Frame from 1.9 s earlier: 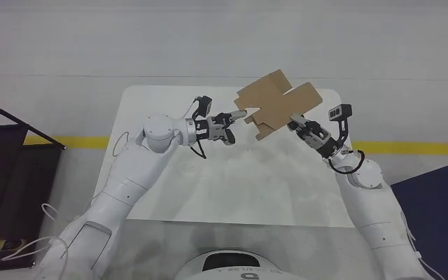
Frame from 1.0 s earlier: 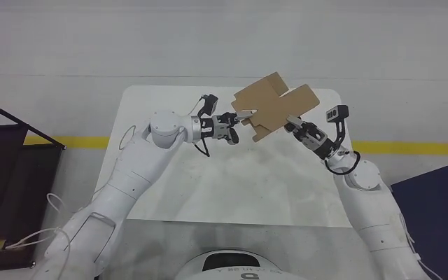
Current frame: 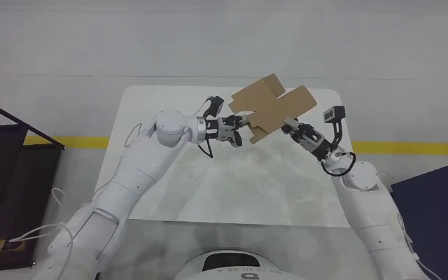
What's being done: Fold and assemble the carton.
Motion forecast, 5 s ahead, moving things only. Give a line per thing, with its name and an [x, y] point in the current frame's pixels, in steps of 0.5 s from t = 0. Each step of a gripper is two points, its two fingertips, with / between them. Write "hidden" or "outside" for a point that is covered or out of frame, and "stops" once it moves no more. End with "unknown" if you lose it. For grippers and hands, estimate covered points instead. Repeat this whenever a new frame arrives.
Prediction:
brown cardboard carton: [271, 108] [268, 109] [263, 113] [261, 117] [257, 122] [263, 140] [264, 146] [263, 149] [264, 157] [260, 154] [260, 156]
robot's left gripper: [243, 140]/[257, 115] [246, 137]/[261, 114] [253, 136]/[265, 119] [259, 129]/[259, 128] [255, 131]/[255, 130] [262, 151]/[262, 151] [264, 160]/[264, 160] [263, 163]/[263, 163] stops
robot's right gripper: [285, 117]/[284, 118] [280, 121]/[280, 121] [275, 125]/[275, 125] [274, 126]/[274, 127] [322, 111]/[302, 122] [298, 130]/[279, 139] [289, 131]/[278, 135] [300, 129]/[280, 139] [297, 143]/[278, 155] [306, 128]/[288, 140] [292, 147]/[274, 150]

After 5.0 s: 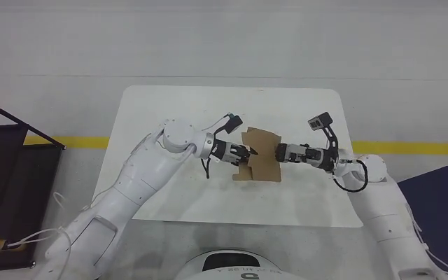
brown cardboard carton: [260, 156] [259, 157] [259, 157] [259, 157] [256, 157] [259, 156] [263, 154] [267, 151] [271, 147] [293, 134] [293, 133]
robot's left gripper: [261, 162]/[261, 162] [260, 164]/[260, 164] [260, 164]/[260, 164] [261, 164]/[261, 164] [260, 163]/[260, 163] [259, 162]/[259, 162] [258, 161]/[258, 161] [255, 159]/[255, 159] [247, 147]/[254, 142] [219, 136]/[230, 114] [211, 147]/[223, 122]
robot's right gripper: [292, 147]/[274, 150] [281, 141]/[270, 146] [307, 121]/[277, 141] [291, 131]/[270, 147] [281, 138]/[265, 153] [296, 129]/[269, 150] [293, 128]/[268, 147] [269, 141]/[264, 146] [268, 143]/[268, 144] [301, 126]/[301, 126] [302, 124]/[302, 124]

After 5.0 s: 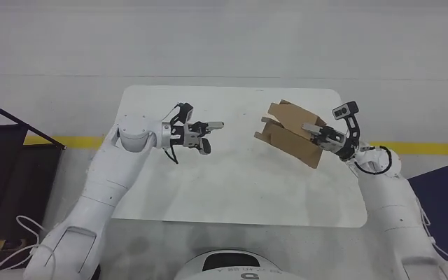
brown cardboard carton: [293, 133] [305, 131] [306, 126] [304, 128] [302, 131] [296, 136] [294, 138] [295, 139] [300, 138] stops
robot's left gripper: [211, 147]/[223, 122] [208, 148]/[216, 123] [211, 147]/[226, 130] [233, 141]/[252, 126] [245, 136]/[267, 124] [248, 134]/[272, 120] [251, 140]/[278, 127] [251, 140]/[281, 132] [251, 136]/[278, 126] [223, 139]/[241, 121] [243, 152]/[263, 136]
robot's right gripper: [302, 124]/[302, 124] [313, 117]/[312, 117] [319, 109]/[319, 109] [307, 113]/[306, 113] [305, 115]/[305, 115] [298, 121]/[298, 121] [298, 123]/[298, 123] [299, 123]/[298, 123] [302, 121]/[302, 122] [308, 118]/[308, 119] [303, 121]/[303, 121]

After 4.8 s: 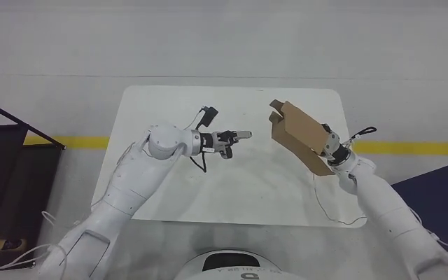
brown cardboard carton: [300, 135] [302, 139] [301, 142] [297, 145] [292, 144] [291, 142] [290, 142] [289, 142] [289, 143] stops
robot's left gripper: [233, 150]/[251, 133] [252, 150]/[272, 134] [267, 143]/[280, 132] [268, 138]/[277, 131] [261, 132]/[270, 127] [240, 128]/[247, 122] [260, 133]/[267, 127] [247, 127]/[253, 120] [257, 133]/[265, 127] [261, 136]/[270, 130] [264, 141]/[274, 135]
robot's right gripper: [304, 119]/[304, 119] [305, 123]/[305, 123] [305, 126]/[305, 126] [301, 128]/[300, 128] [294, 129]/[294, 129] [294, 126]/[294, 127] [290, 127]/[289, 127] [291, 127]/[291, 127] [288, 127]/[288, 128] stops

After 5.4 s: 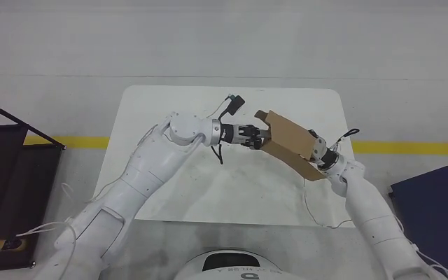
brown cardboard carton: [289, 143] [294, 139] [301, 136] [303, 135] [308, 134] [318, 130] [314, 131] [314, 133] [311, 134] stops
robot's left gripper: [264, 140]/[275, 134] [255, 129]/[268, 119] [252, 128]/[266, 117] [266, 123]/[282, 113] [277, 122]/[292, 114] [276, 99]/[293, 88] [284, 102]/[308, 87] [285, 111]/[308, 101] [282, 116]/[308, 109] [274, 113]/[299, 102] [256, 112]/[279, 98]
robot's right gripper: [290, 127]/[290, 127] [294, 122]/[294, 122] [294, 123]/[294, 123] [302, 116]/[302, 116] [305, 116]/[305, 116] [313, 111]/[313, 111] [307, 115]/[307, 115] [308, 115]/[308, 115] [303, 118]/[303, 118] stops

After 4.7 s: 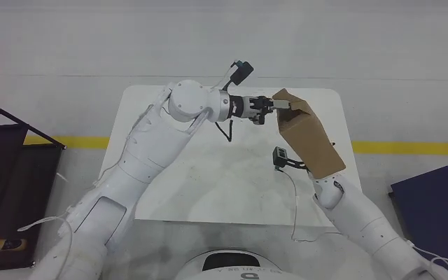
brown cardboard carton: [309, 135] [308, 136] [305, 137] [307, 138] [308, 138] [303, 139] [302, 138] [298, 139] [294, 139] [290, 140] [290, 141]
robot's left gripper: [266, 115]/[291, 104] [246, 106]/[266, 89] [254, 130]/[275, 117] [256, 125]/[277, 111] [248, 121]/[270, 104] [246, 117]/[248, 73] [251, 122]/[240, 64] [244, 95]/[222, 50] [256, 101]/[237, 55] [255, 99]/[235, 61] [267, 107]/[249, 67]
robot's right gripper: [303, 117]/[303, 117] [301, 118]/[301, 118] [298, 120]/[298, 120] [299, 121]/[299, 122] [301, 120]/[301, 120] [296, 123]/[296, 123] [297, 120]/[297, 120] [285, 130]/[285, 130] [288, 127]/[288, 127] [289, 122]/[288, 122] [288, 123]/[288, 123]

